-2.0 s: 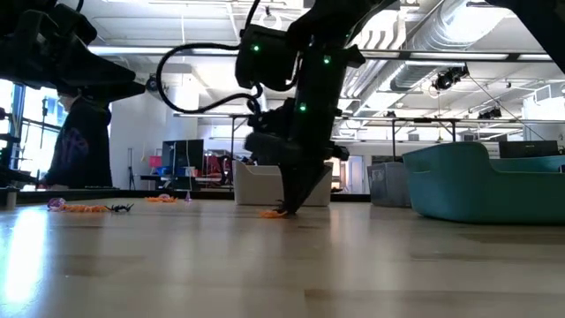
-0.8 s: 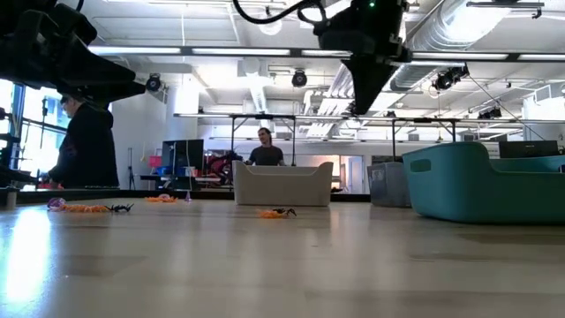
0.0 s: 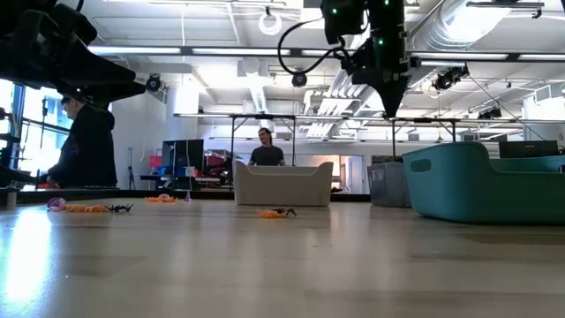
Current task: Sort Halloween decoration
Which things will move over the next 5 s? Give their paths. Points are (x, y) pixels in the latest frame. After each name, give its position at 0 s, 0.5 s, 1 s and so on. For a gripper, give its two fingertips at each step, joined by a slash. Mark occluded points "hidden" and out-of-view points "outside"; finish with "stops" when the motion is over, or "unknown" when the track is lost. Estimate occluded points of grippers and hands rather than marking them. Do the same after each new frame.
black toy spider: (388, 115) (394, 129) hidden hidden hidden hidden hidden hidden hidden hidden hidden
robot's right gripper: (391, 117)/(391, 117) (397, 129)/(397, 129) (402, 178)/(402, 178) (398, 180)/(401, 180) (400, 142)/(406, 142) (403, 106)/(410, 109) (348, 66)/(354, 76) (296, 126)/(304, 136) (281, 151)/(288, 157) (287, 178)/(295, 182) (290, 204)/(298, 207)

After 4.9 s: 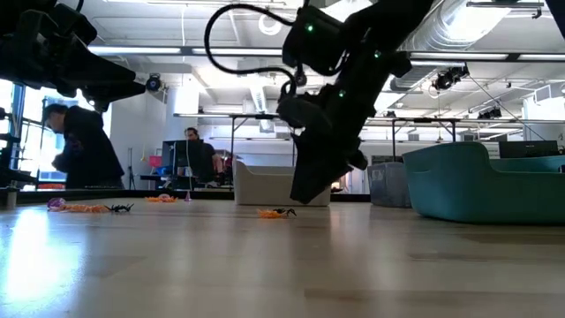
black toy spider: (284, 212) (275, 212) (276, 211) (274, 210) (267, 211) (267, 211) (267, 211) (268, 211) (283, 189) (320, 136) (358, 82)
orange toy spider: (272, 214) (263, 214) (263, 212) (260, 211) (253, 213) (253, 213) (238, 213) stops
robot's right gripper: (292, 199)/(300, 202) (277, 209)/(285, 212) (280, 215)/(287, 218) (292, 220)/(292, 220) (276, 184)/(278, 185) (258, 187)/(269, 187) (258, 218)/(270, 218) (266, 223)/(275, 222) (273, 219)/(274, 219) (300, 152)/(300, 152) (356, 87)/(356, 87)

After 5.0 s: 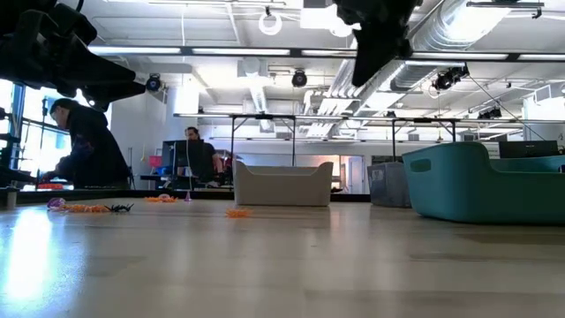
black toy spider: (358, 82) (399, 114) (404, 121) hidden hidden hidden hidden hidden hidden hidden hidden
robot's right gripper: (356, 87)/(356, 87) (399, 117)/(399, 117) (404, 124)/(404, 124) (422, 183)/(422, 183) (420, 192)/(421, 192) (415, 192)/(422, 192) (421, 167)/(428, 167) (351, 87)/(357, 92) (293, 55)/(299, 64) (241, 118)/(251, 128) (239, 180)/(251, 185)

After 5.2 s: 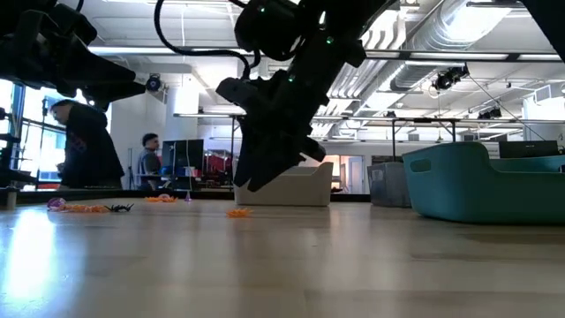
orange toy spider: (238, 213) (237, 213) (237, 213) (240, 212) (249, 196) (278, 154) (332, 112) (390, 120) (461, 143) hidden hidden
robot's right gripper: (237, 182)/(249, 187) (227, 203)/(240, 207) (224, 212)/(238, 215) (239, 216)/(244, 217) (241, 214)/(242, 214) (284, 151)/(284, 151) (335, 114)/(336, 114) (390, 122)/(390, 122) (477, 137)/(477, 137) (481, 183)/(481, 183) (473, 182)/(489, 185)

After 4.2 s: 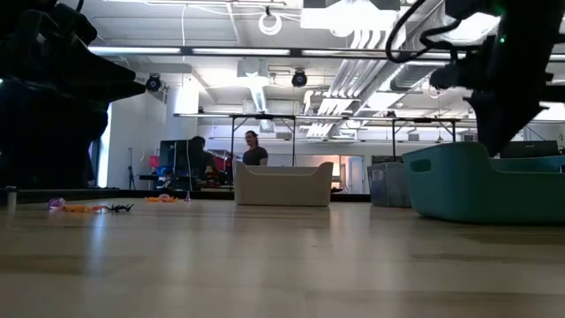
robot's right gripper: (485, 158)/(485, 158) (479, 183)/(483, 184) (476, 166)/(492, 169) (431, 76)/(444, 85) (367, 70)/(378, 80) (287, 90)/(296, 102) (269, 115)/(279, 126) (278, 111)/(287, 124) (270, 92)/(281, 105) (249, 57)/(259, 70) (284, 50)/(289, 65)

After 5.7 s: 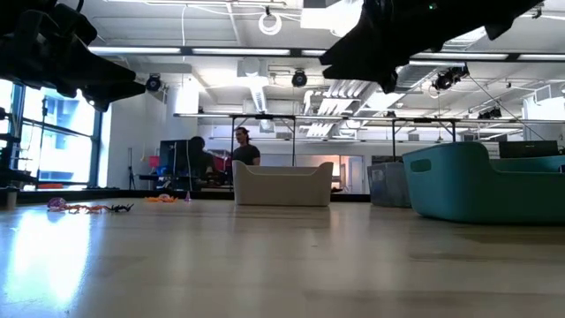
robot's left gripper: (145, 89)/(136, 78) (145, 89)/(136, 78) (145, 89)/(136, 78) (145, 89)/(136, 78) (145, 89)/(136, 78) (145, 89)/(136, 79) (145, 89)/(136, 78) (145, 89)/(136, 79) (148, 93)/(146, 86) (148, 95)/(148, 88) (147, 93)/(153, 88)
robot's right gripper: (319, 62)/(322, 74) (360, 68)/(361, 78) (380, 70)/(379, 77) (378, 74)/(384, 80) (380, 73)/(384, 81) (383, 69)/(385, 80) stops

